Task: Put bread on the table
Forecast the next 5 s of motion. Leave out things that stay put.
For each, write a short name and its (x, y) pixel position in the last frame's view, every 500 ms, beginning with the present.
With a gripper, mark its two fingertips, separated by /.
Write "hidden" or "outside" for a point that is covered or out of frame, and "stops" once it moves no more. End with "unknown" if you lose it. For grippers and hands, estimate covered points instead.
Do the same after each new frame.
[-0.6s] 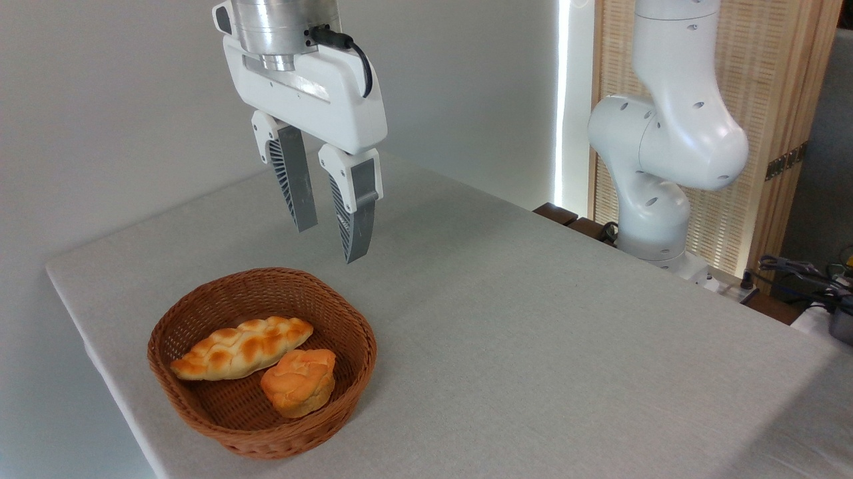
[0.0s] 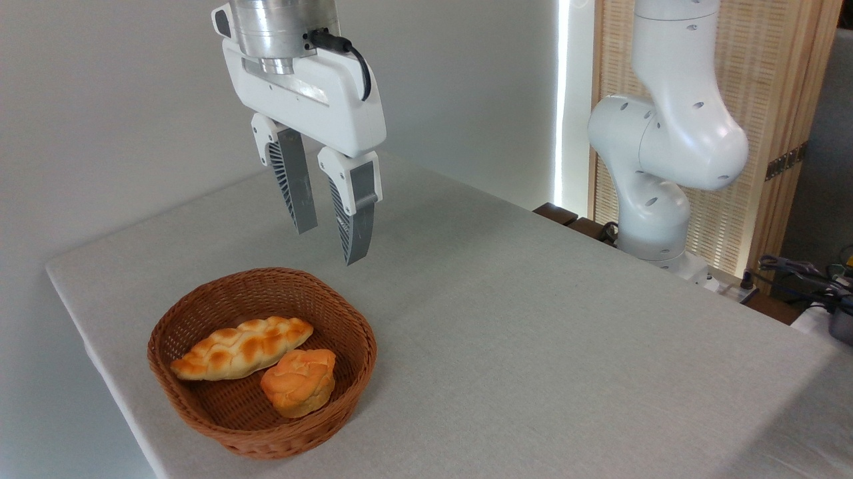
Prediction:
round orange muffin bread: (299, 382) (299, 382) (299, 382) (299, 382) (299, 382) (299, 383) (300, 383) (301, 383) (301, 383) (304, 379) (317, 362)
robot gripper: (305, 230)/(353, 263) (276, 239)/(319, 275) (247, 247)/(285, 286) (260, 283)/(288, 322) (284, 325)/(300, 363) (295, 345)/(303, 385) (299, 354)/(302, 394) (299, 356)/(302, 390) (299, 359)/(301, 386) (300, 364)/(302, 378) (312, 346)/(315, 359)

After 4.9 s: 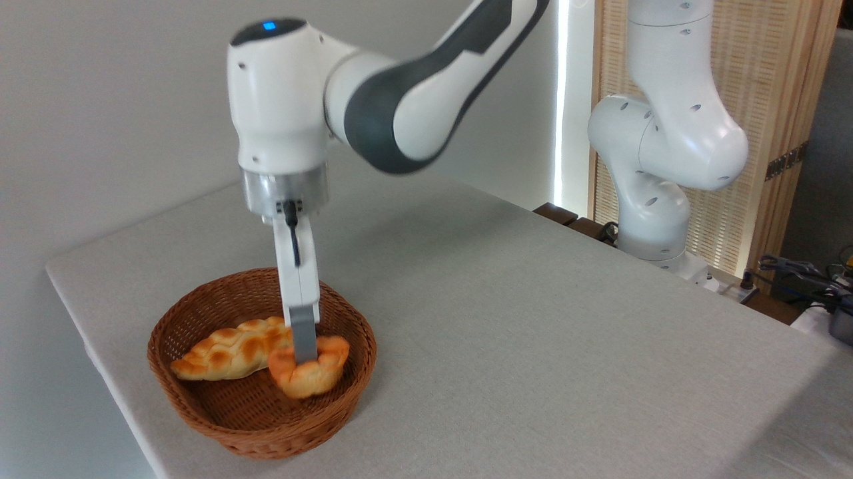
round orange muffin bread: (309, 365) (350, 350) (391, 336) (432, 322) (443, 332) (447, 335) stops
robot gripper: (304, 349)/(307, 362) (344, 335)/(347, 348) (384, 322)/(388, 334) (424, 309)/(429, 319) (435, 320)/(440, 330) (435, 318)/(444, 336) (407, 297)/(429, 327) (347, 258)/(385, 289) (301, 227)/(350, 258) (306, 225)/(356, 256) (312, 224)/(363, 254)

